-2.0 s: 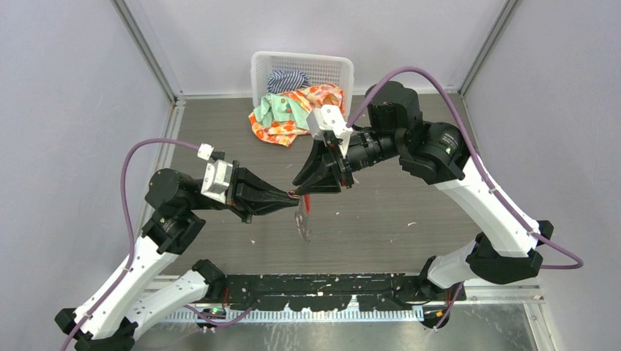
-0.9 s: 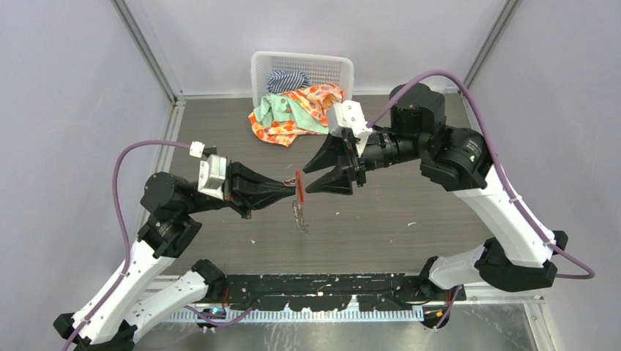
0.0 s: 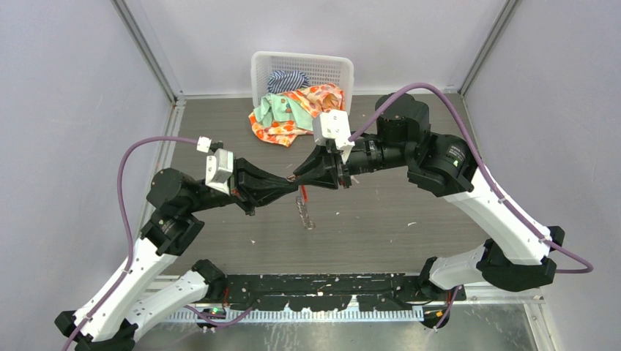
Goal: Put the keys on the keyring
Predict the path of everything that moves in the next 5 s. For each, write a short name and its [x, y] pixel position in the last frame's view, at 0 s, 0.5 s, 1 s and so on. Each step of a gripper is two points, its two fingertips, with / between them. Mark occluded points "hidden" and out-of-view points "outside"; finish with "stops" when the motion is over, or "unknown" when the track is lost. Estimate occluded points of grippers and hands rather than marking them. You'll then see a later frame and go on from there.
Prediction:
metal keyring holder with red handle: [305, 205] [304, 203] [304, 202] [309, 211] [305, 218] stops
red-headed key: [293, 178] [296, 175] [293, 179] [297, 188] [290, 196] [285, 194] [284, 201] [289, 202] [297, 201] [296, 191] [295, 190]
robot's left gripper: [297, 183]/[297, 184] [298, 182]/[298, 183] [289, 185]/[291, 197] [287, 179]/[292, 206] [294, 191]/[295, 205] [289, 188]/[290, 197] [288, 197]/[289, 206] [289, 204]/[289, 213] [286, 183]/[288, 221] [298, 188]/[299, 202] [298, 195]/[298, 197]
robot's right gripper: [294, 180]/[294, 173] [297, 179]/[297, 179] [301, 180]/[301, 180] [303, 191]/[303, 191] [299, 197]/[299, 197] [300, 195]/[300, 195] [299, 193]/[299, 193] [298, 193]/[298, 193] [302, 189]/[302, 189] [301, 194]/[301, 194] [301, 195]/[301, 195]

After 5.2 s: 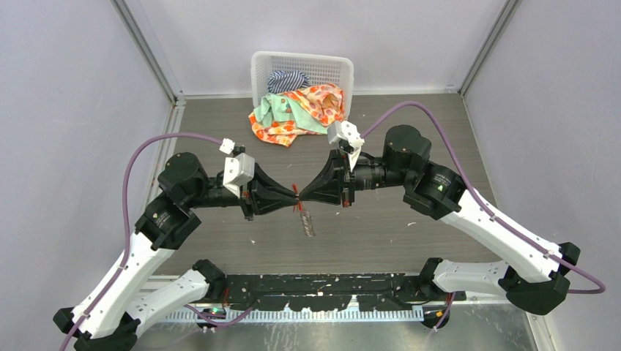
robot's right gripper: [300, 195]/[300, 195] [304, 192]/[304, 182] [307, 196]/[306, 183] [305, 202]/[304, 192] [301, 203]/[299, 196] [298, 202]/[298, 200] [300, 200]/[300, 200] [297, 195]/[297, 195] [297, 193]/[297, 193] [297, 196]/[297, 196] [298, 193]/[298, 179]

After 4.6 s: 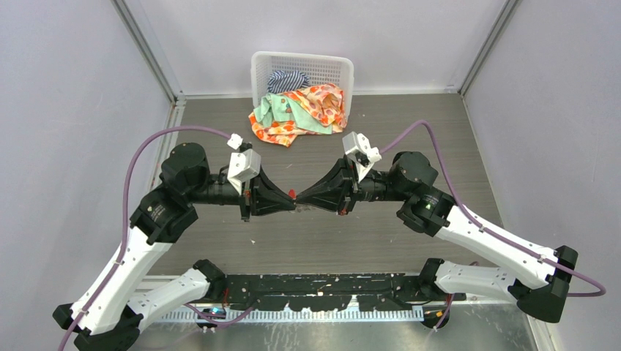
metal keyring holder with red handle: [302, 206] [304, 210] [307, 215] [308, 219] [305, 215] [302, 212] [306, 210] [310, 208] [299, 209] [301, 209] [301, 214]
robot's left gripper: [296, 204]/[296, 205] [297, 208]/[297, 209] [296, 208]/[296, 209] [296, 203]/[296, 203] [296, 201]/[296, 202] [296, 195]/[298, 209] [288, 192]/[288, 208] [292, 197]/[293, 205] [294, 201]/[294, 206] stops
robot's right gripper: [297, 196]/[297, 196] [298, 193]/[298, 177] [299, 204]/[299, 190] [296, 204]/[297, 193] [295, 195]/[295, 195] [300, 195]/[300, 195] [302, 192]/[302, 192] [295, 186]/[295, 186] [300, 181]/[300, 181] [301, 181]/[301, 181] [295, 190]/[295, 190]

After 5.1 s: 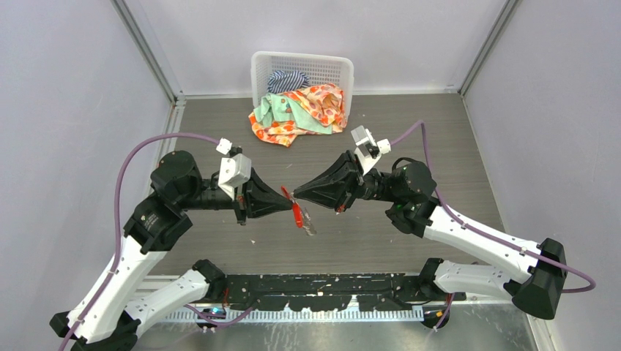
red-headed key: [286, 193] [294, 192] [292, 194] [292, 197] [291, 201] [286, 198] [293, 195] [300, 193] [291, 194] [292, 201] [297, 195]
robot's left gripper: [292, 204]/[292, 205] [290, 199]/[291, 211] [291, 205]/[291, 223] [295, 207]/[295, 221] [292, 211]/[288, 240] [290, 209]/[289, 230] [293, 207]/[293, 224] [289, 213]/[287, 236] [290, 204]/[291, 223] [294, 210]/[295, 215] [293, 213]/[293, 214]

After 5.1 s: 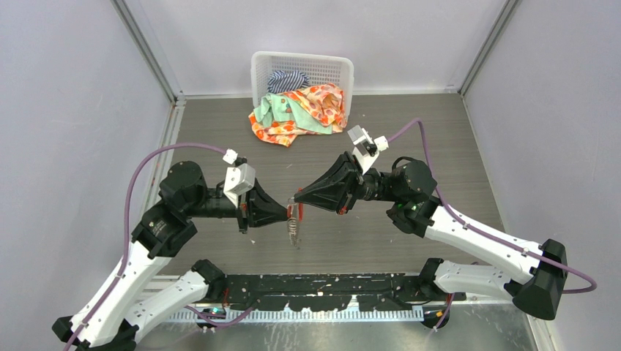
metal keyring holder with red handle: [295, 221] [298, 218] [291, 223] [292, 229] [295, 228] [297, 226] [293, 212] [290, 200] [288, 213] [279, 232] [283, 235]
red-headed key: [298, 194] [292, 194] hidden [291, 204] [289, 214] [287, 223] [281, 199] hidden hidden [290, 239] [289, 256]
robot's left gripper: [293, 214]/[293, 215] [293, 211]/[293, 212] [291, 205]/[291, 207] [286, 209]/[286, 218] [287, 209]/[288, 219] [290, 201]/[290, 219] [281, 203]/[287, 236] [295, 197]/[303, 221] [291, 206]/[293, 213] [284, 221]/[282, 229] [287, 239]/[286, 242]
robot's right gripper: [295, 196]/[295, 196] [291, 198]/[291, 198] [289, 203]/[289, 203] [291, 204]/[291, 204] [292, 203]/[292, 203] [291, 202]/[291, 202] [293, 188]/[293, 188] [287, 183]/[287, 183] [290, 183]/[291, 181] [310, 178]/[325, 163] [293, 194]/[303, 193]

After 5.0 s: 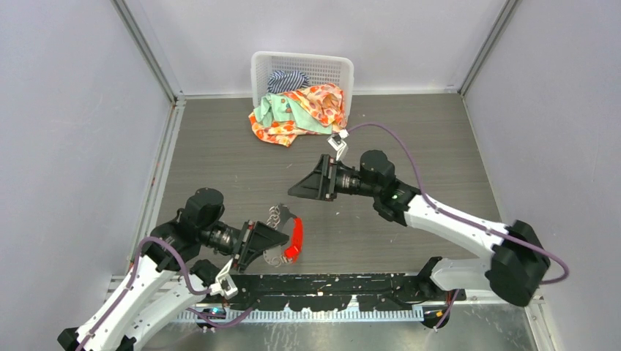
metal keyring holder with red handle: [283, 235] [286, 229] [288, 222] [290, 214] [295, 208] [313, 203] [332, 216] [338, 228] stops
red-headed key: [289, 256] [292, 257] [289, 255] [276, 251] [270, 249] [297, 244] [323, 247] [333, 253] [335, 247] [336, 245] [337, 256]
robot's left gripper: [289, 239]/[287, 242] [290, 235]/[289, 238] [293, 222]/[292, 224] [293, 216]/[291, 219] [293, 210]/[285, 221] [280, 224]/[266, 238] [298, 183]/[300, 216] [316, 183]/[317, 211] [319, 185]/[320, 213] [315, 185]/[318, 210] [310, 184]/[314, 212]
robot's right gripper: [290, 192]/[298, 194] [291, 184]/[284, 197] [296, 189]/[295, 192] [294, 192]/[293, 195] [299, 186]/[299, 186] [324, 188]/[324, 187] [339, 203]/[339, 202] [333, 216]/[333, 215] stops

